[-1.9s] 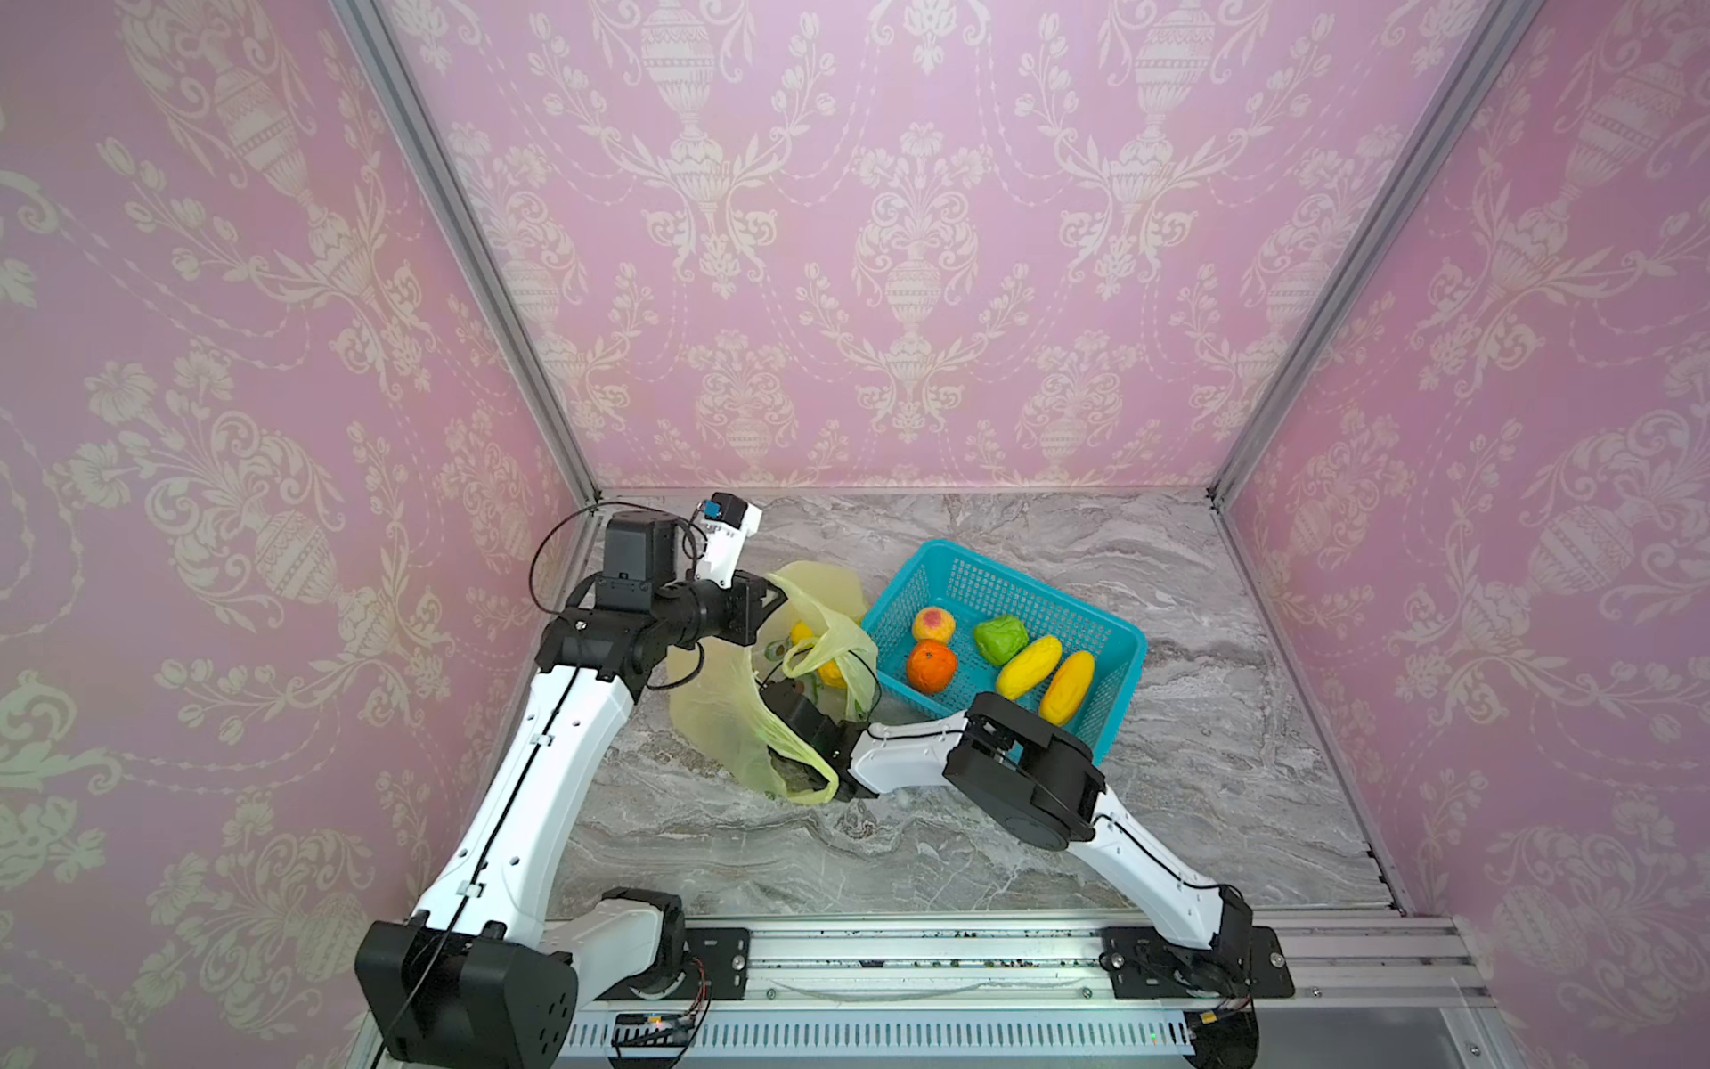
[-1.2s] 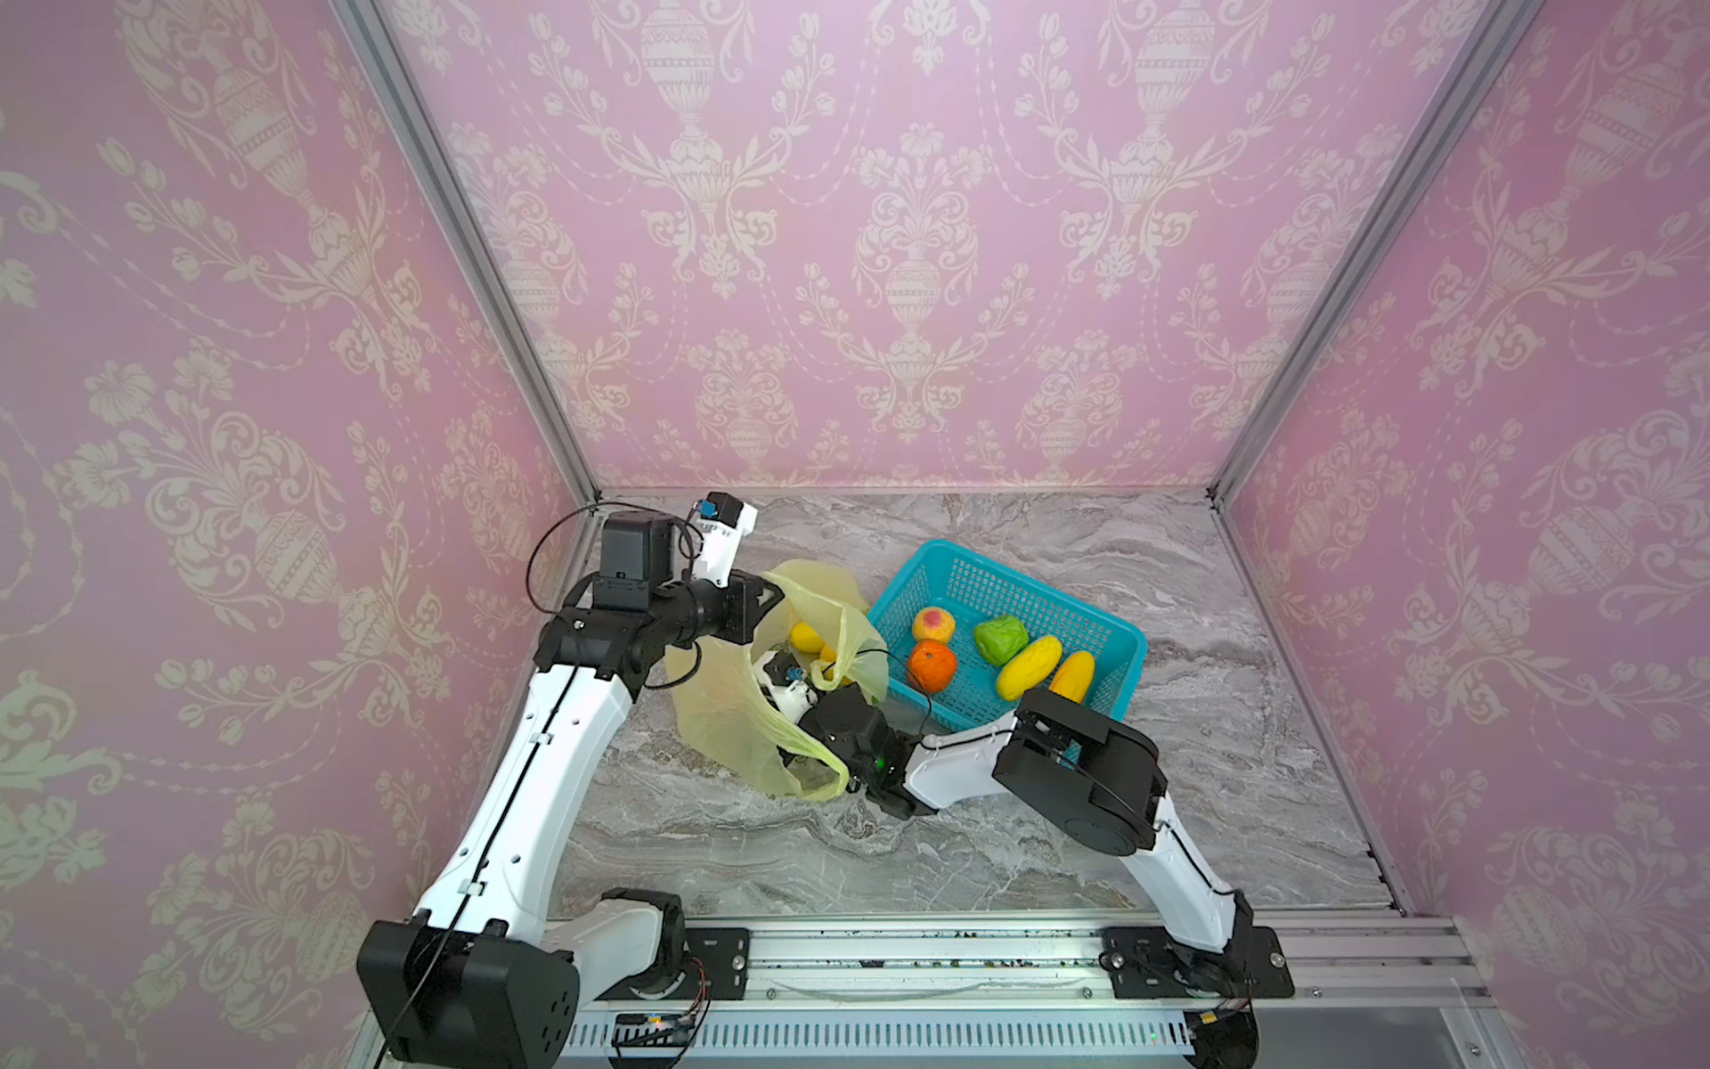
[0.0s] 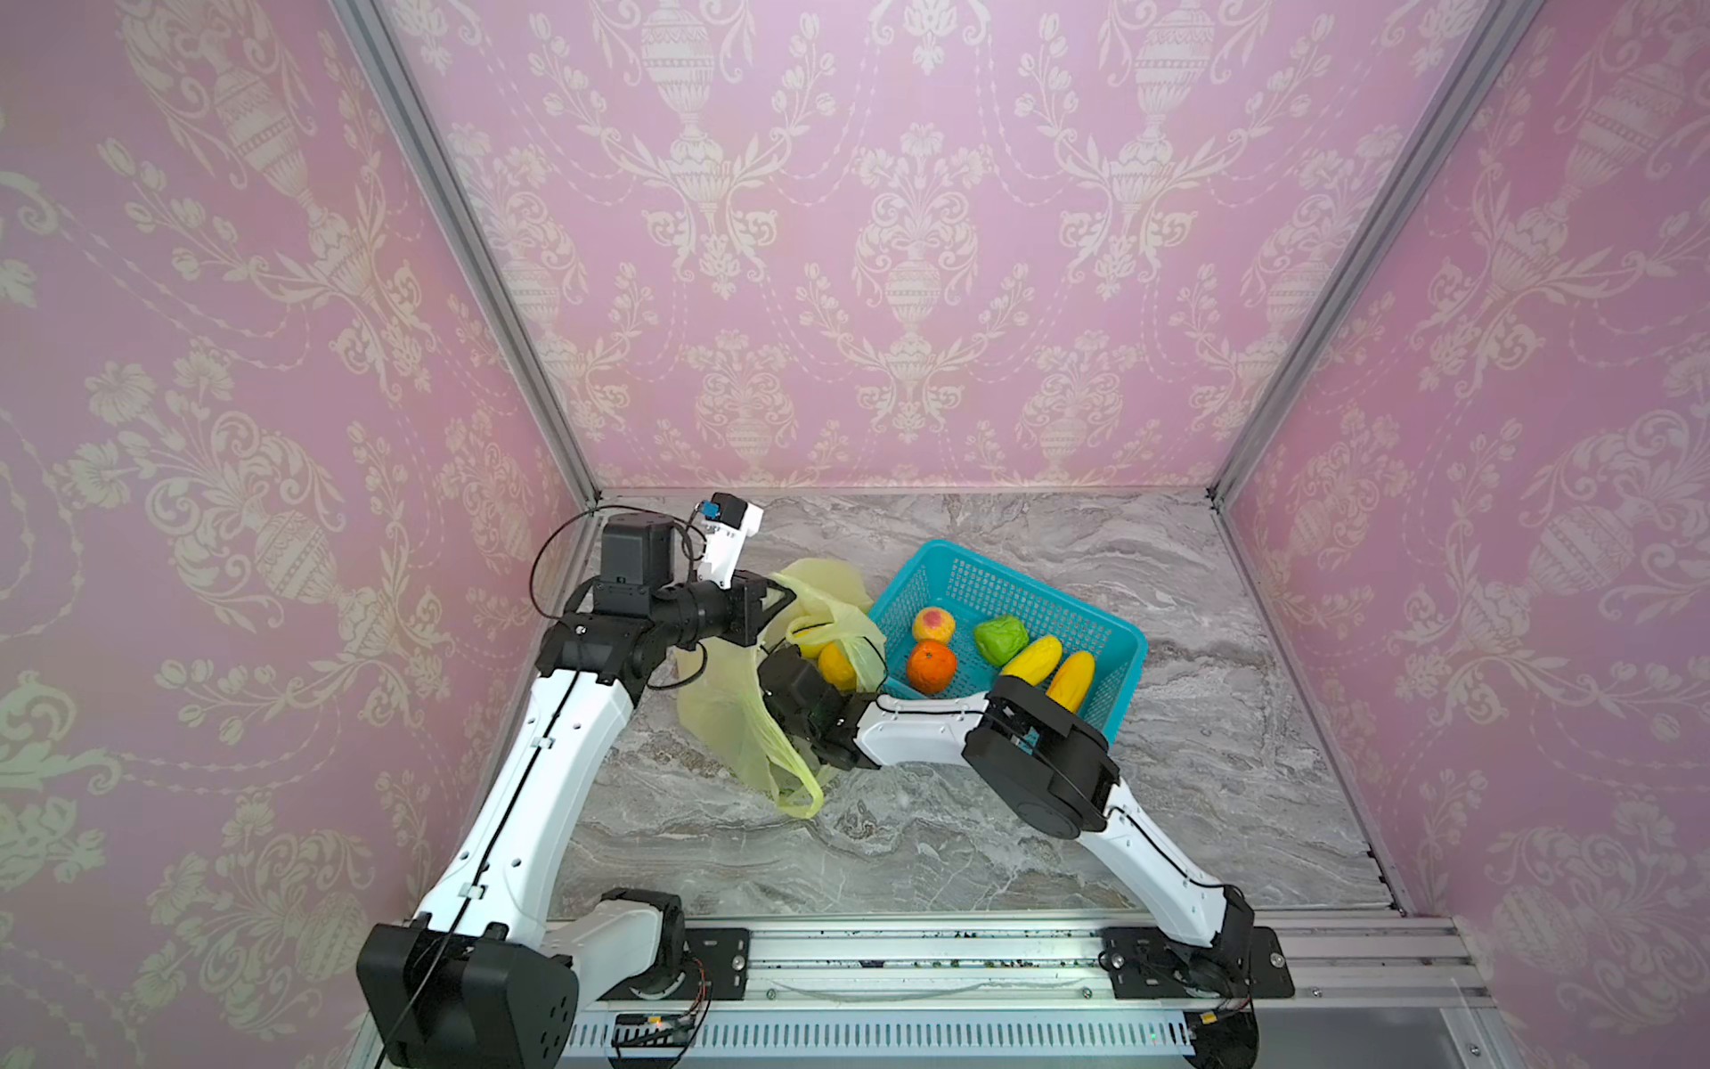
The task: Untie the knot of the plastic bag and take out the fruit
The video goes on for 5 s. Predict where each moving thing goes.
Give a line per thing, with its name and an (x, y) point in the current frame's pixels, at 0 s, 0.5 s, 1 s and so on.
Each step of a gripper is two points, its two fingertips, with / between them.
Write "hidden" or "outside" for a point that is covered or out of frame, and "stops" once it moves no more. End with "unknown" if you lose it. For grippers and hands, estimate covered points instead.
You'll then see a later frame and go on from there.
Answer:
pink-red fruit: hidden hidden (874, 675) (961, 596) hidden hidden (962, 612) stops
robot's right gripper: (721, 692)/(746, 672) (752, 694)/(776, 668) (841, 684)/(867, 654) (936, 583)/(969, 578) (933, 591)/(964, 590) (947, 592)/(977, 594) (945, 599)/(993, 602) (927, 601)/(982, 594) (926, 600)/(980, 591) (839, 700)/(853, 680) (771, 745)/(774, 736)

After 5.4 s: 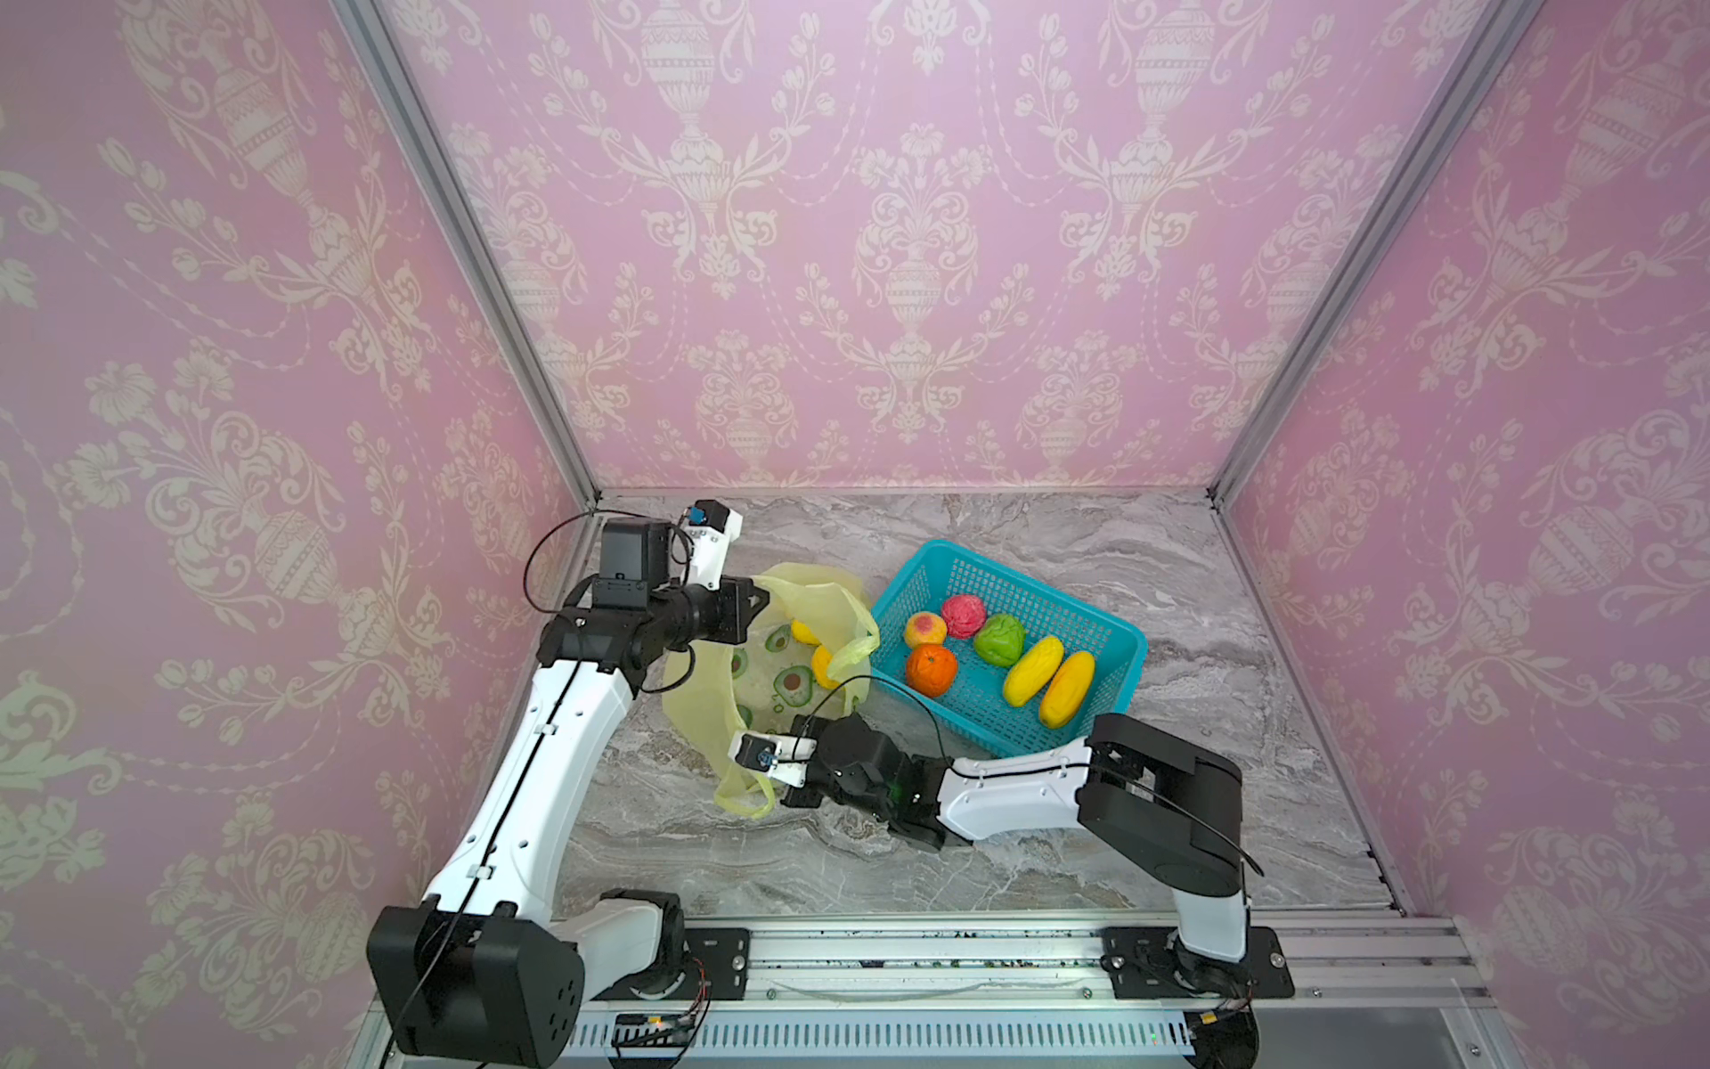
robot's right gripper: (754, 739)/(755, 736) (787, 696)/(789, 692) (794, 672)/(806, 651) (782, 708)/(810, 663) (801, 687)/(808, 674) (784, 679)/(803, 646) (804, 664)/(832, 618) (807, 662)/(831, 618) (820, 674)/(839, 631) (829, 677)/(844, 644) (790, 707)/(810, 669)

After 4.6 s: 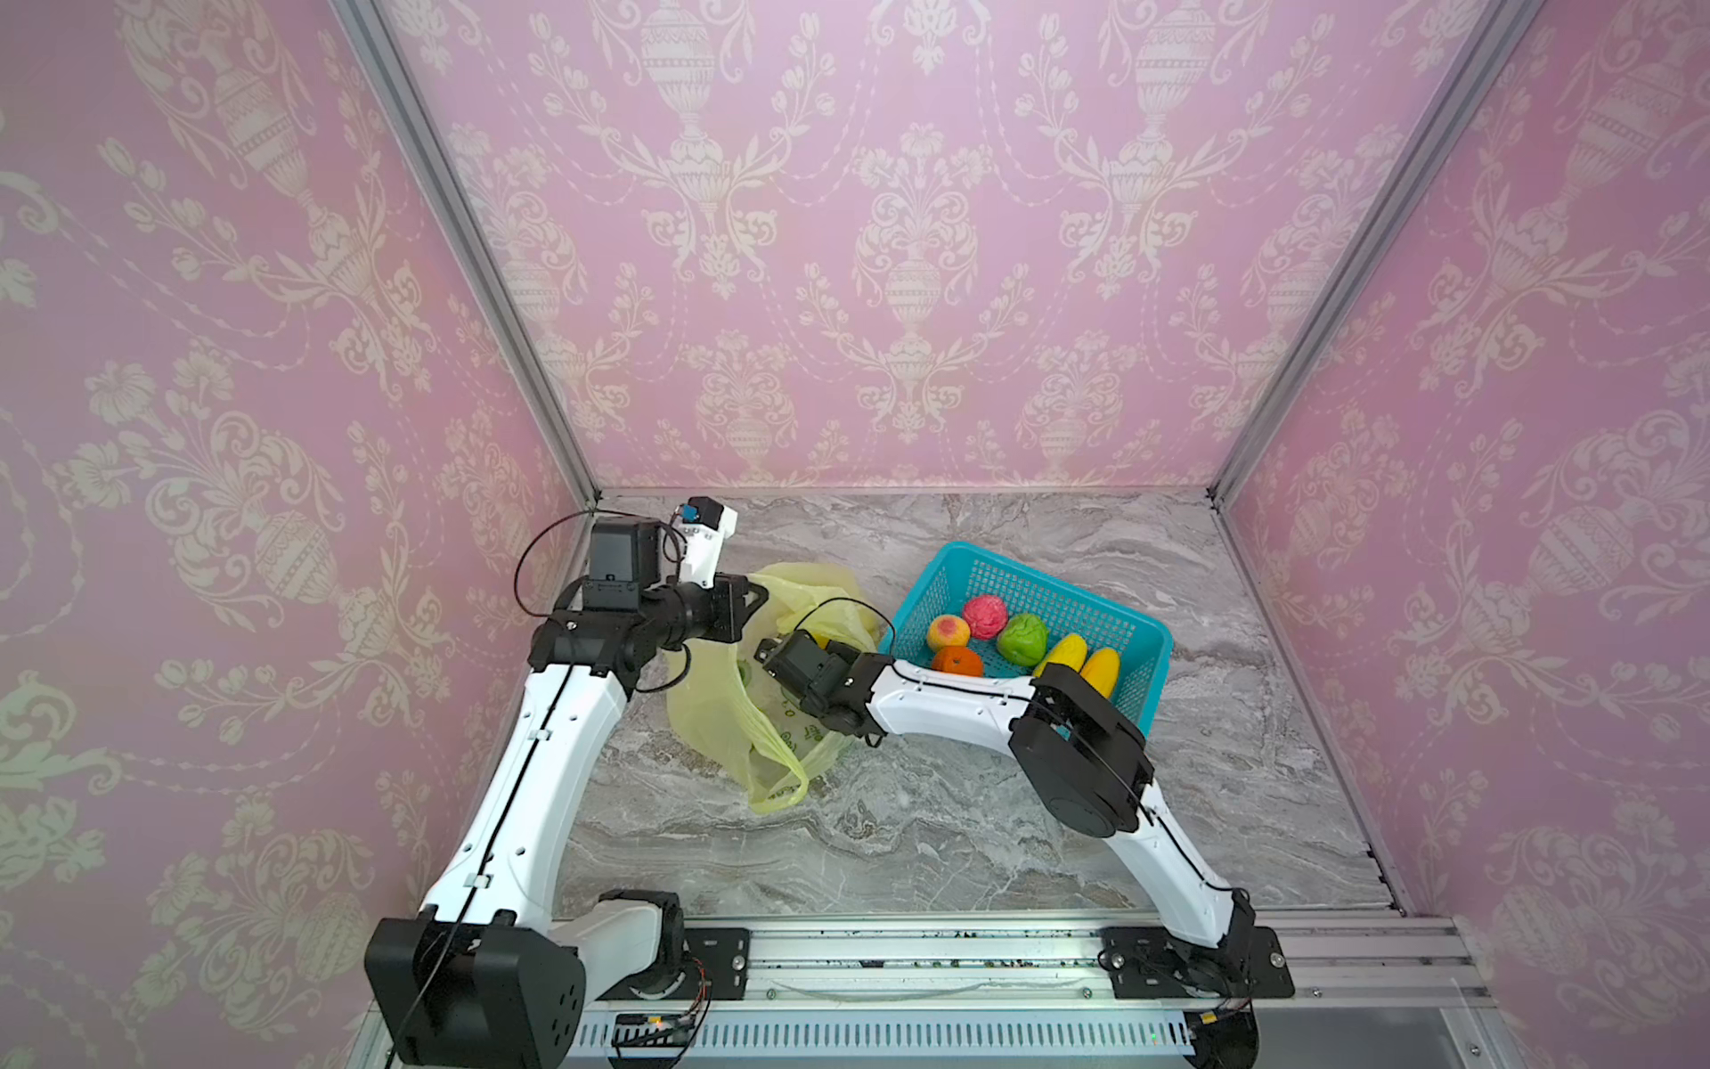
round yellow fruit: hidden hidden (946, 652) (991, 622) (1006, 609) (995, 629) (994, 649) stops
robot's right gripper: (826, 685)/(842, 652) (782, 701)/(805, 663) (842, 716)/(868, 674) (1000, 598)/(1037, 593) (977, 597)/(1010, 601) (974, 604)/(1019, 609) (916, 642)/(957, 619) (820, 722)/(826, 708) (795, 707)/(799, 699) (783, 688)/(789, 676) (787, 691)/(806, 646)

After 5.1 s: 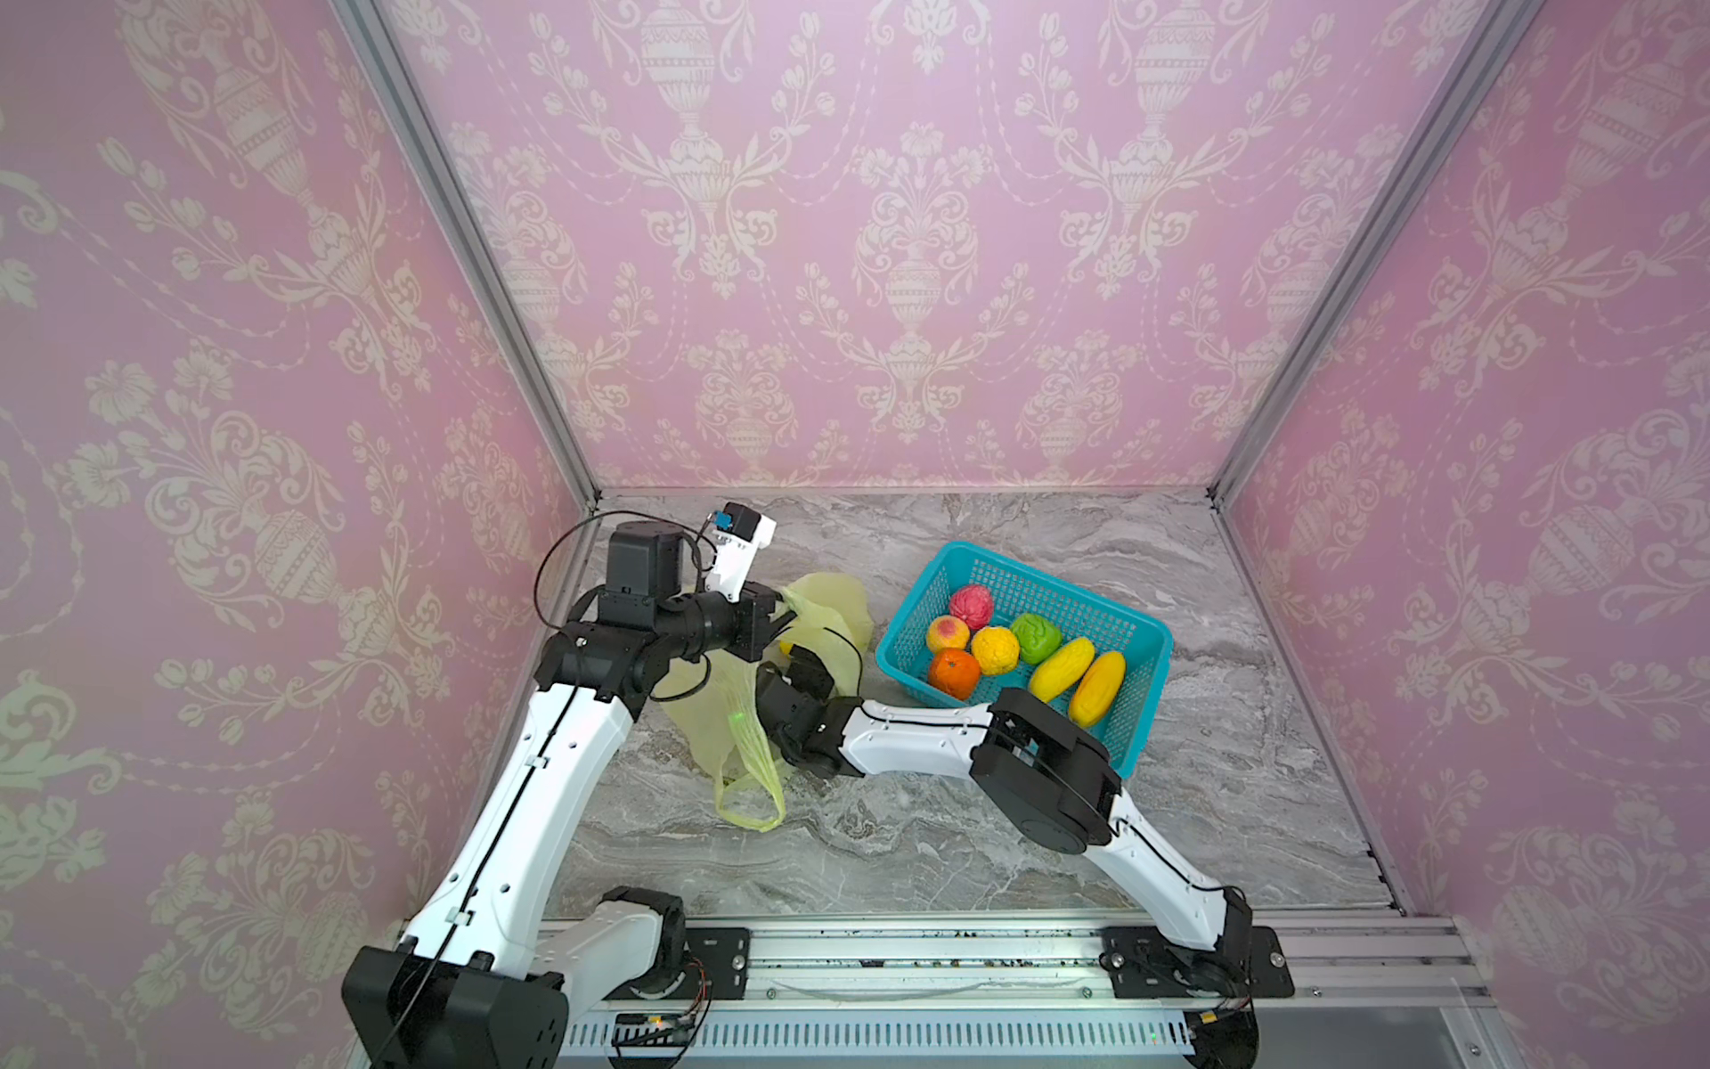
yellow-green plastic bag: (767, 687) (783, 690) (787, 691) (791, 692) (791, 692) (789, 686) (788, 680) (786, 677) (786, 676) (777, 637) (767, 585)
yellow mango: hidden (805, 639) (814, 640) (823, 641) hidden (815, 706) (943, 637) (1003, 599) (1025, 600) (1022, 657) (1012, 688)
robot's left gripper: (800, 605)/(802, 606) (786, 615)/(787, 616) (788, 608)/(790, 609) (786, 607)/(787, 608) (784, 607)/(786, 608) (763, 603)/(765, 604) (759, 605)/(761, 605) (756, 604)/(758, 604) (755, 604)/(757, 604) (742, 572)/(743, 573) (741, 489)/(743, 489)
robot's right gripper: (789, 685)/(809, 640) (817, 660)/(836, 617) (825, 654)/(837, 626) (831, 656)/(836, 646) (807, 670)/(814, 660) (806, 710)/(813, 698) (938, 642)/(946, 634) (1012, 586)/(1022, 587) (1015, 594)/(1024, 595) (1017, 663)/(1027, 663) (994, 662)/(1023, 663)

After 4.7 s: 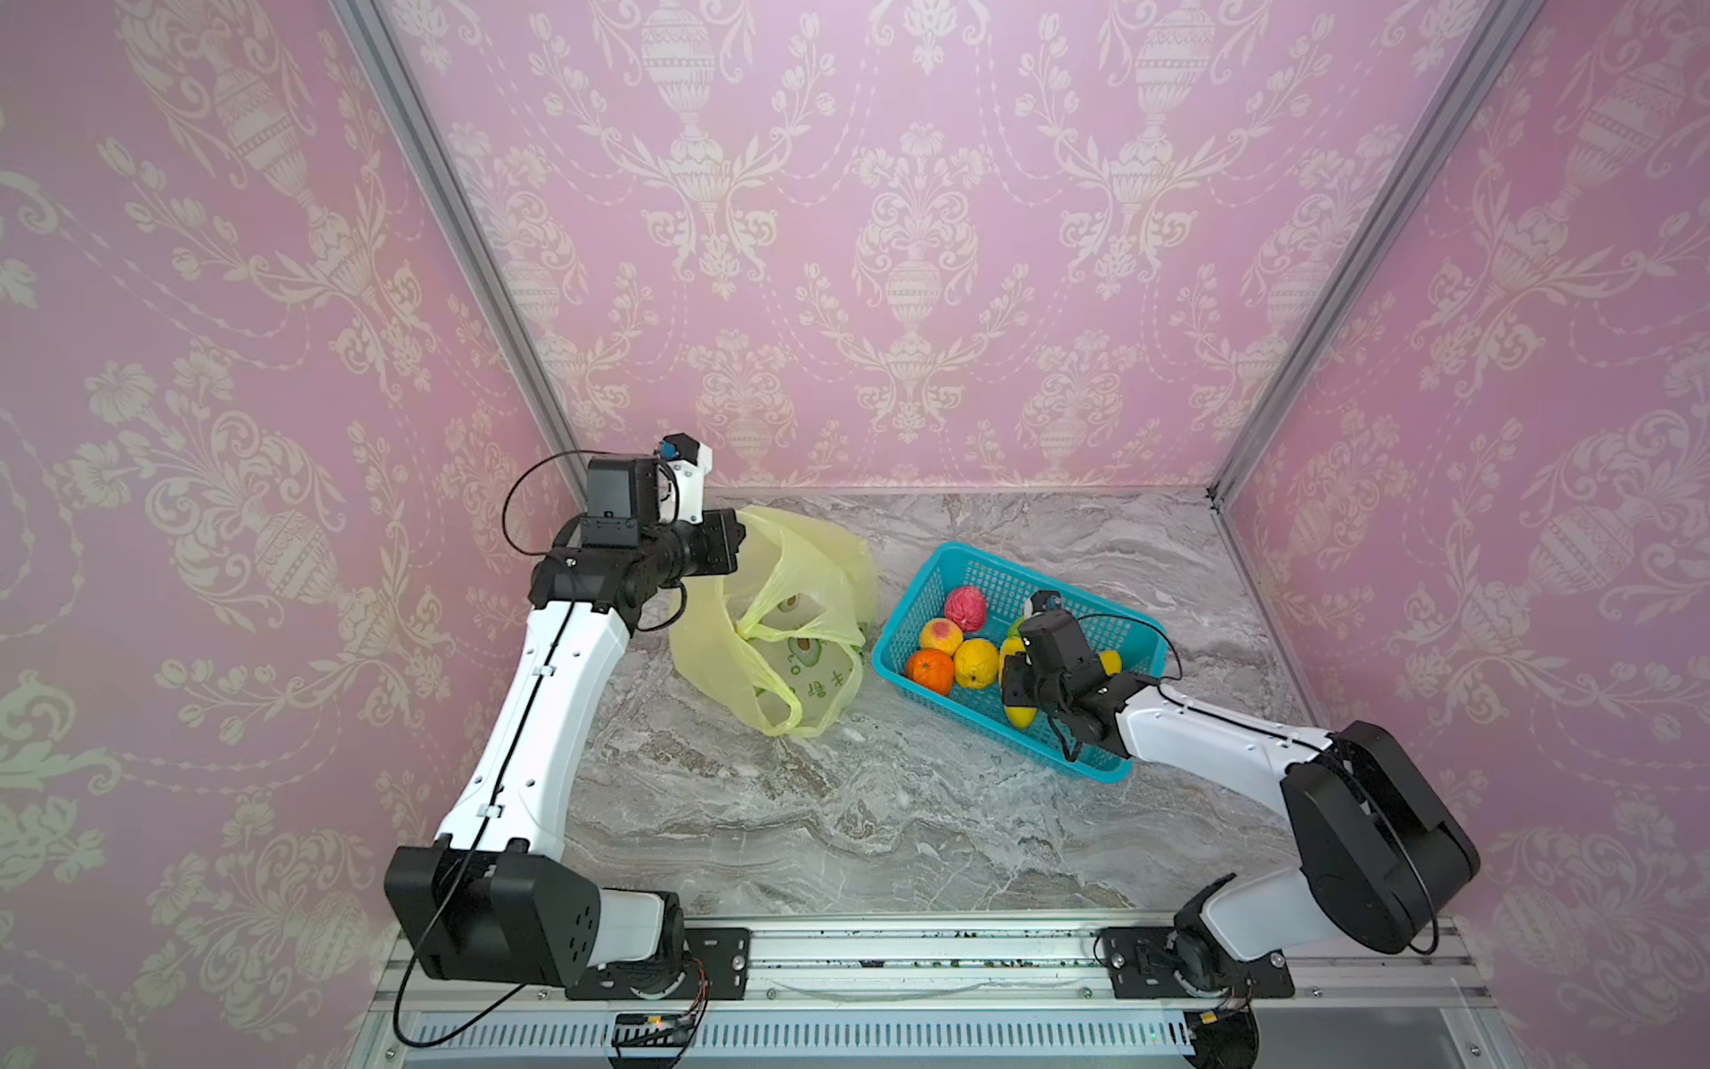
yellow-green plastic bag: (772, 617) (763, 563) stops
teal plastic basket: (1018, 660) (1016, 660) (1015, 660) (1015, 660) (1015, 660) (1011, 656) (996, 645) (972, 633) stops
pink-red fruit: (965, 607) (960, 607) (959, 607) (959, 607) (959, 607) (957, 605) (946, 595) (926, 581) stops
round yellow fruit: (975, 663) (973, 663) (972, 663) (972, 663) (972, 663) (971, 661) (958, 651) (932, 633) stops
yellow mango: (1018, 684) (1009, 691) (1007, 692) (1007, 692) (1007, 692) (1005, 689) (992, 679) (965, 665) stops
peach: (940, 636) (938, 636) (938, 636) (938, 636) (938, 636) (935, 634) (922, 625) (900, 609) stops
orange: (927, 671) (925, 668) (924, 668) (924, 668) (924, 668) (922, 666) (910, 656) (887, 639) stops
green fruit: (1031, 636) (1029, 636) (1029, 636) (1029, 636) (1029, 636) (1026, 634) (1013, 626) (991, 615) stops
long yellow fruit: hidden hidden hidden hidden (1058, 671) (1054, 668) (1039, 658) (1015, 647) stops
long orange-yellow fruit: (1093, 687) (1090, 687) hidden hidden (1090, 687) (1086, 684) (1070, 676) (1045, 668) stops
robot's left gripper: (741, 532)/(743, 531) (733, 479)/(734, 478) (737, 500)/(749, 496) (664, 497)/(729, 477) (587, 625)/(643, 577) (595, 698)/(659, 661) (606, 669)/(672, 643) (619, 652)/(685, 632) (618, 659)/(684, 638) (633, 658)/(698, 643) (637, 653)/(703, 640)
robot's right gripper: (1010, 667)/(1020, 667) (982, 660)/(1027, 660) (985, 657)/(1035, 656) (999, 645)/(1054, 644) (1144, 639)/(1215, 670) (1127, 696)/(1188, 734) (1061, 682)/(1109, 709) (1070, 626)/(1128, 653) (1172, 695)/(1237, 734) (1171, 660)/(1234, 697) (1158, 648)/(1221, 676)

